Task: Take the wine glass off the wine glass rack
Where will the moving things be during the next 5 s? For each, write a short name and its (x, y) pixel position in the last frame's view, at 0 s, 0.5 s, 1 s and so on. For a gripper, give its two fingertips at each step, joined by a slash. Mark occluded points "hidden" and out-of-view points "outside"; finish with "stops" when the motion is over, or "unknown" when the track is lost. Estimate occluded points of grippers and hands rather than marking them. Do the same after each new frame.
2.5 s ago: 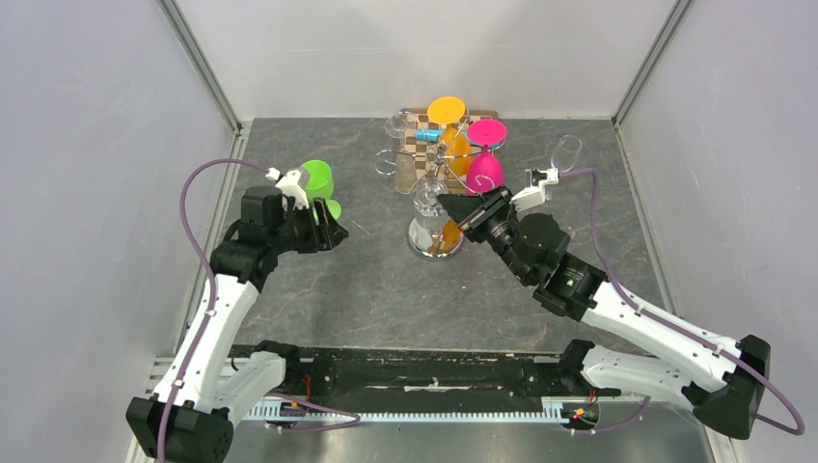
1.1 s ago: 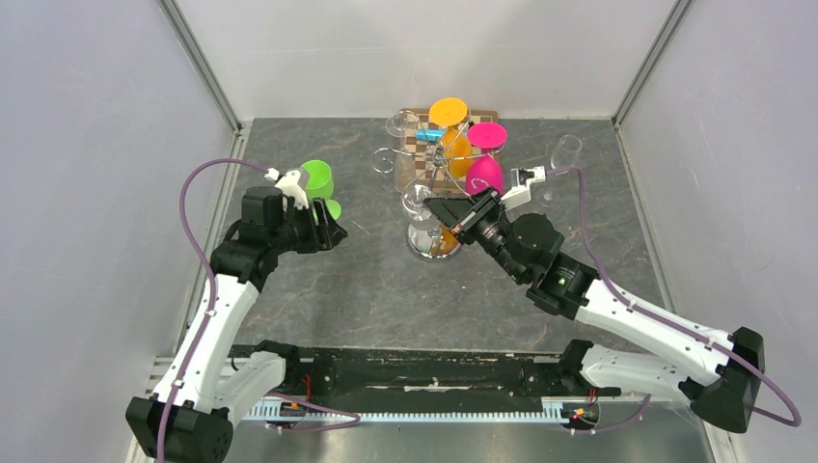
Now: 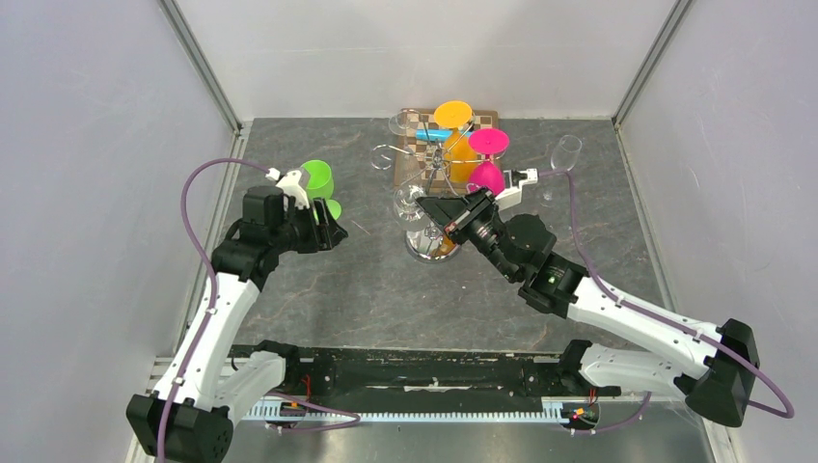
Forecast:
clear wine glass: (410, 203) (409, 205) (406, 206) (396, 203) (397, 199) (407, 192) (419, 192) (430, 198) (442, 200) (455, 198) (468, 196)
robot's right gripper: (420, 198)/(420, 199) (424, 199)/(424, 200) (419, 196)/(419, 197) (410, 189)/(410, 190) (413, 185)/(413, 185) (421, 182)/(421, 183) (433, 183)/(433, 184) (445, 184)/(445, 185) (454, 185)/(454, 186) (471, 189)/(471, 190) (483, 195)/(483, 195)

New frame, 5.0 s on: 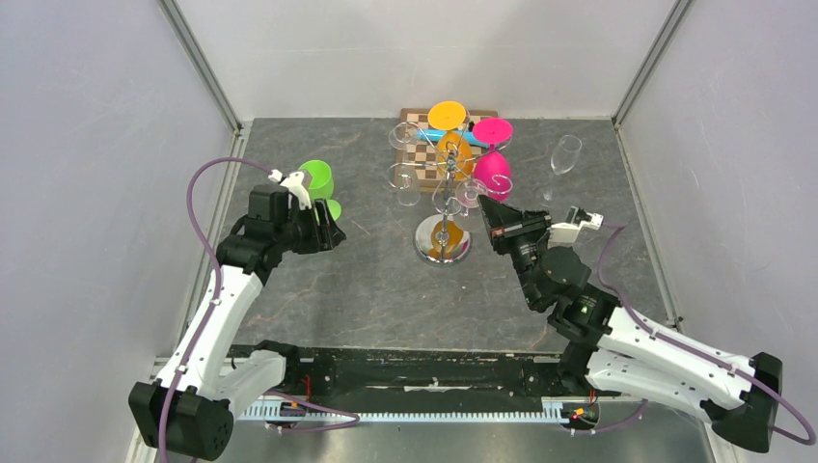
clear wine glass: (469, 196) (474, 214) (470, 234) (454, 254) (435, 262) (420, 262) (409, 261) (404, 258) (404, 256) (404, 257) (404, 265)
robot's left gripper: (325, 238)/(343, 236) (325, 239)/(348, 237) (341, 243)/(362, 243) (374, 265)/(386, 265) (389, 280)/(397, 277) (398, 284)/(403, 279) (401, 283)/(405, 278) (402, 282)/(404, 278) (403, 280)/(404, 278) (403, 280)/(403, 280) (404, 287)/(404, 287)
robot's right gripper: (483, 195)/(483, 196) (484, 215)/(484, 215) (473, 234)/(473, 235) (448, 266)/(449, 265) (436, 288)/(436, 288) (422, 290)/(422, 289) (410, 291)/(410, 290) (403, 287)/(404, 286) (399, 287)/(399, 286) (399, 287)/(399, 285) (404, 294)/(410, 270)

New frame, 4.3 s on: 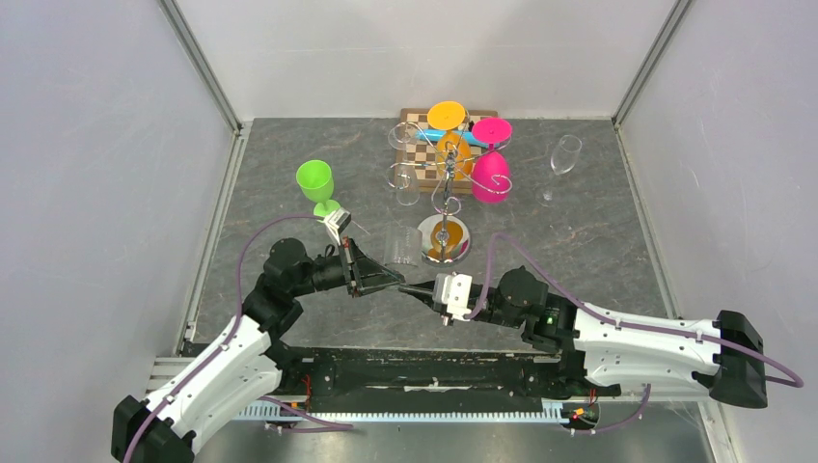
clear wine glass: (404, 256) (404, 260) (405, 272) (401, 300) (394, 312) (387, 324) (381, 336) (378, 343) (377, 347) (383, 344) (415, 333)
robot's left gripper: (404, 279)/(404, 279) (404, 284)/(404, 284) (402, 294)/(402, 294) (396, 320)/(396, 320) (389, 337)/(389, 337) (378, 349)/(378, 349) (374, 355)/(374, 355) (371, 361)/(371, 361) (370, 364)/(370, 365) (374, 356)/(371, 364) (380, 338)/(380, 347)
robot's right gripper: (399, 286)/(399, 285) (400, 293)/(403, 278) (412, 287)/(423, 255) (425, 289)/(440, 255) (420, 311)/(431, 276) (412, 333)/(416, 298) (399, 337)/(398, 311) (394, 344)/(393, 335) (393, 349)/(393, 347) (399, 352)/(398, 349) (428, 351)/(427, 348)

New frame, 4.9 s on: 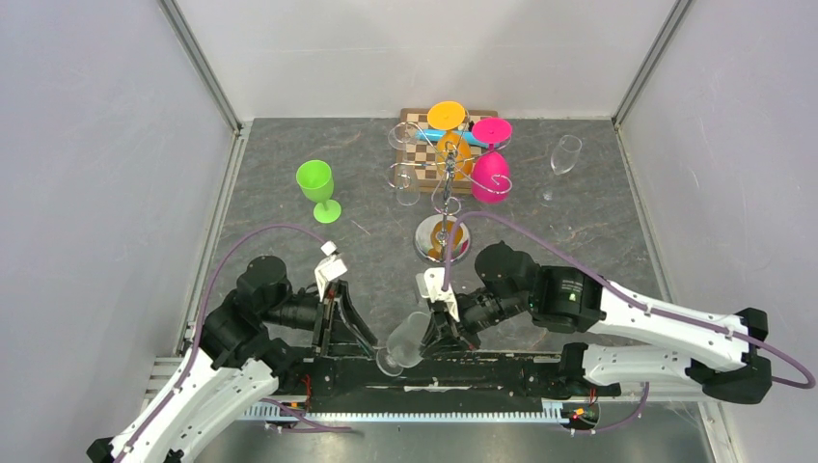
clear wine glass: (405, 343) (444, 307) (491, 272) (533, 251) (552, 237) (560, 225) (562, 219) stops
robot's left gripper: (378, 341)/(377, 351) (387, 321)/(389, 329) (389, 311)/(392, 320) stops
robot's right gripper: (420, 352)/(419, 350) (447, 314)/(447, 312) (493, 268)/(495, 267) (534, 243)/(536, 243) (548, 236)/(550, 236) (555, 214)/(557, 214) (555, 210)/(557, 210) (550, 209)/(560, 209) (554, 176)/(574, 178) (551, 139)/(576, 141) (530, 118)/(554, 121)

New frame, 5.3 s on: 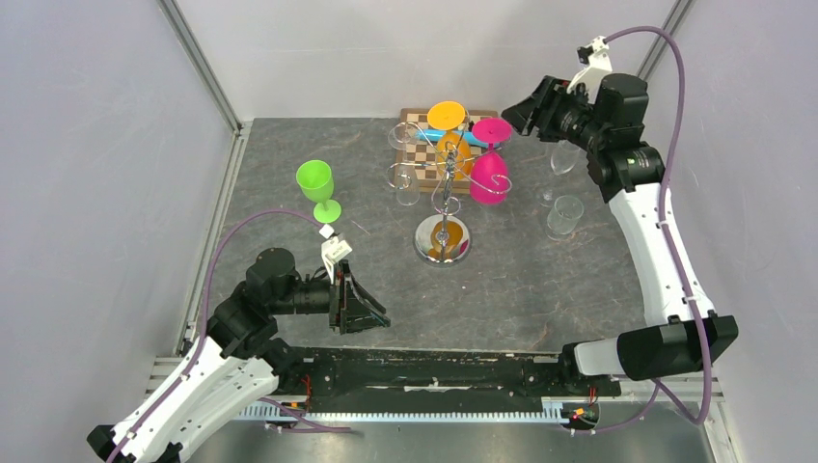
pink wine glass: (491, 161) (491, 161) (491, 161) (492, 161) (493, 160) (494, 156) (498, 151) (502, 146) (506, 149) (502, 151) (491, 152)
robot's right gripper: (507, 112)/(528, 114) (496, 115)/(517, 118) (492, 119)/(512, 122) (494, 124)/(507, 126) (498, 126)/(505, 127) (500, 123)/(506, 124) (501, 119)/(501, 119) (501, 120)/(502, 120) (515, 122)/(516, 122) (516, 125)/(516, 125) (504, 126)/(505, 127)

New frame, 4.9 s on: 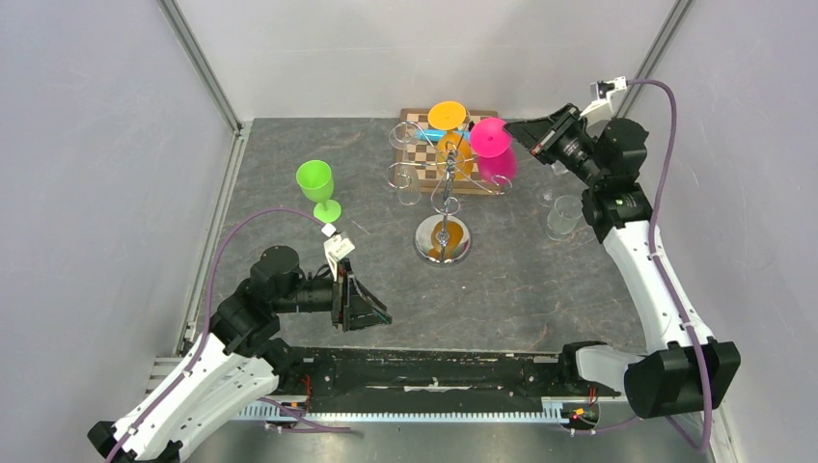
pink wine glass: (493, 151) (483, 151) (495, 137) (515, 132) (534, 150) (538, 174) (520, 209) (483, 244) (447, 272) (420, 276) (409, 263)
robot's left gripper: (388, 308)/(392, 317) (388, 307)/(393, 315) (389, 307)/(394, 315) (389, 307)/(393, 315) (386, 307)/(392, 316) (384, 305)/(393, 318) (382, 303)/(393, 316) (378, 296)/(391, 306) (378, 295)/(390, 295) (369, 299)/(379, 293) (371, 302)/(379, 293)
robot's right gripper: (508, 126)/(508, 126) (497, 125)/(497, 125) (503, 110)/(503, 111) (544, 99)/(544, 99) (551, 129)/(552, 129) (561, 160)/(561, 160) (532, 194)/(532, 194) (494, 234)/(494, 234) (445, 272)/(445, 271) (418, 281)/(418, 280) (405, 290)/(405, 289)

